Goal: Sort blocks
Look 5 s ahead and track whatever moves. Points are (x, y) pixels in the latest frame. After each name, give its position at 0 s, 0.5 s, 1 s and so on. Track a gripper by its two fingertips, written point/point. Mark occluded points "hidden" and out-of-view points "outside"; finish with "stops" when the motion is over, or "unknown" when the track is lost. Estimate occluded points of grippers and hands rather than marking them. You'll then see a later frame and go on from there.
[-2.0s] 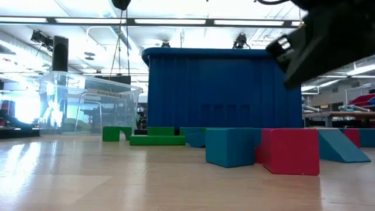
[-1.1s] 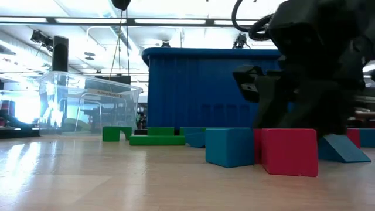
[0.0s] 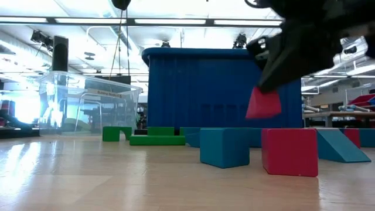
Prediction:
small red block: (264, 103) (238, 13) (209, 12) (230, 42) hidden hidden hidden hidden hidden hidden hidden
robot's right gripper: (261, 87)/(261, 87) outside (206, 2)/(206, 2) (231, 42)/(231, 42) (222, 65)/(223, 65) (215, 54)/(221, 53) (206, 24)/(206, 27) (266, 8)/(255, 22) (339, 99)/(322, 105) (331, 143)/(320, 141) (312, 148)/(306, 146)

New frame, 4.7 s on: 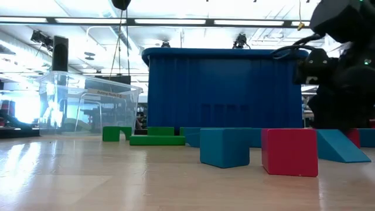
red arch block: (341, 138) (337, 138) (334, 138) (328, 137) (321, 135) (318, 135) (316, 134) (313, 133) (313, 133) (309, 129) (290, 102)
robot's right gripper: (319, 146)/(311, 146) (309, 147)/(304, 145) (307, 147)/(303, 145) (302, 144)/(298, 142) (296, 141)/(293, 139) (294, 140)/(291, 138) (292, 139)/(290, 137) (288, 136)/(286, 135) (288, 136)/(286, 135) (287, 135)/(285, 134) (266, 109)/(264, 109)

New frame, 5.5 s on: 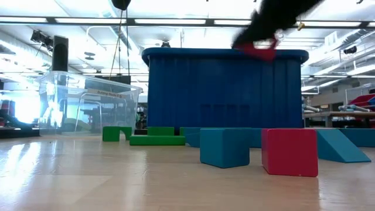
red arch block: (257, 49) (232, 19) (219, 27) hidden hidden hidden hidden hidden hidden hidden hidden
robot's right gripper: (235, 41)/(232, 45) outside (209, 27)/(213, 28) (214, 60)/(222, 60) (227, 22)/(231, 27) outside/(256, 7) (282, 20)/(265, 32) (286, 62)/(273, 65) (294, 100)/(281, 96) (305, 136)/(297, 129) (307, 146)/(300, 139)

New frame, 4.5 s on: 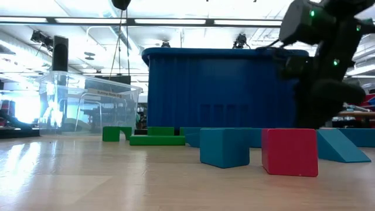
red rectangular block: hidden hidden hidden hidden hidden (320, 90) (273, 39) (235, 25) hidden hidden hidden
teal rectangular block: (360, 138) (361, 138) (363, 138) (363, 138) (366, 138) (369, 138) stops
robot's right gripper: (305, 136)/(297, 129) (307, 146)/(300, 139) (305, 145)/(299, 139) (305, 145)/(299, 139) (307, 145)/(306, 142) (314, 134)/(311, 133) (260, 19)/(258, 26) (222, 21)/(226, 22) (219, 60)/(224, 61) (212, 53)/(221, 55) (235, 2)/(231, 16)

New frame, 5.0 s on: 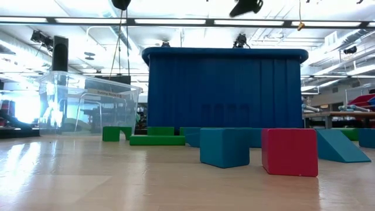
flat red block: hidden hidden hidden (253, 141) (253, 141) (253, 142) (243, 116) (227, 71) (210, 27) (207, 28) hidden
teal block: (198, 137) (198, 137) (197, 138) (188, 139) (183, 139) stops
teal block: (250, 138) (250, 138) (250, 138) (212, 141) stops
robot's right gripper: (235, 2)/(231, 16) (266, 36)/(249, 47) (266, 141)/(254, 131) (257, 123)/(246, 118) (247, 144)/(242, 137) (247, 128)/(239, 125) (254, 151)/(245, 145) (253, 132)/(248, 131) (208, 4)/(208, 12) (206, 31)/(210, 33) (213, 55)/(218, 57)

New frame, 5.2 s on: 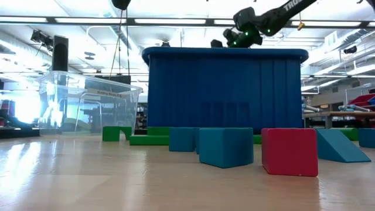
red cube: (289, 152) (289, 152) (289, 152) (289, 152) (287, 151) (286, 125) (263, 87) (235, 46) hidden hidden hidden
robot's right gripper: (215, 62)/(221, 64) (212, 42)/(219, 44) outside/(230, 1) (317, 49)/(279, 64) (301, 145)/(262, 138) (286, 143)/(268, 141) outside (220, 10)/(224, 14) (222, 54)/(226, 56) (221, 48)/(232, 51) outside/(244, 9)

